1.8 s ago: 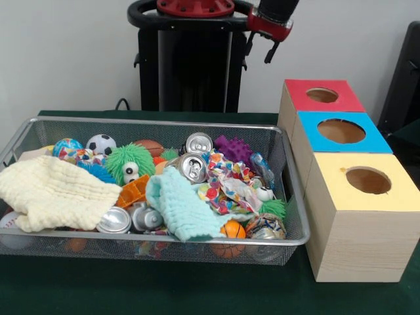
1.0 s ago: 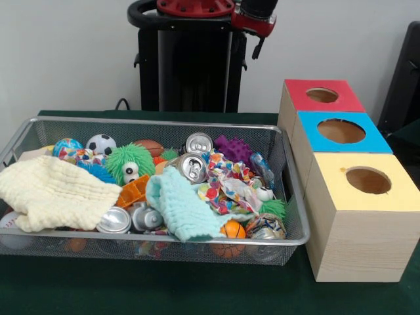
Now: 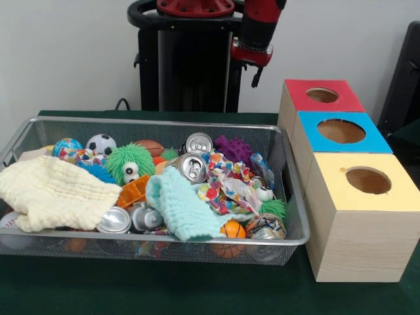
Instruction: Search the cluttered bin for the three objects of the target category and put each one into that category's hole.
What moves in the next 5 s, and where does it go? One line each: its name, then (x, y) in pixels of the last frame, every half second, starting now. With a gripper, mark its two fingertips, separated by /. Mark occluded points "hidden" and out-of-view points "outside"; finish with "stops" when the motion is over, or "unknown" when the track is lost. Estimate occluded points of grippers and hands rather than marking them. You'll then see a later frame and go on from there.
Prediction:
gripper: (248, 86)/(233, 83) (248, 101)/(233, 98) (248, 117)/(233, 114) (249, 130)/(234, 128) (250, 141)/(235, 139) (247, 146)/(232, 144) (247, 148)/(232, 146) (247, 144)/(231, 141) (248, 136)/(232, 133) (250, 127)/(234, 124) (253, 112)/(237, 110)

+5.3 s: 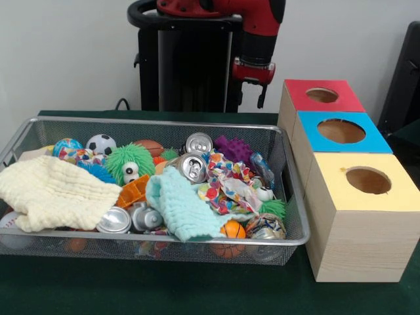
gripper: (254, 106)/(238, 103) (256, 87)/(240, 84) (259, 77)/(243, 75) (263, 73)/(247, 72) (259, 73)/(242, 73) (238, 71)/(221, 72) (212, 73)/(194, 74) (173, 79)/(157, 77) (137, 82)/(121, 79) (122, 82)/(106, 77) (118, 79)/(102, 74)

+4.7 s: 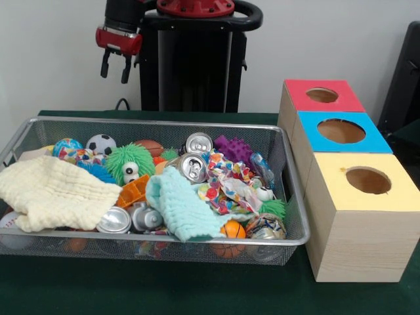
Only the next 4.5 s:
gripper: (120, 81)/(104, 76) (116, 77)/(101, 72) (114, 73)/(99, 68) (105, 68)/(90, 61) (95, 63)/(81, 56) (93, 60)/(78, 52) (102, 57)/(87, 50) (109, 54)/(94, 48) (111, 65)/(96, 59) (110, 75)/(95, 70)

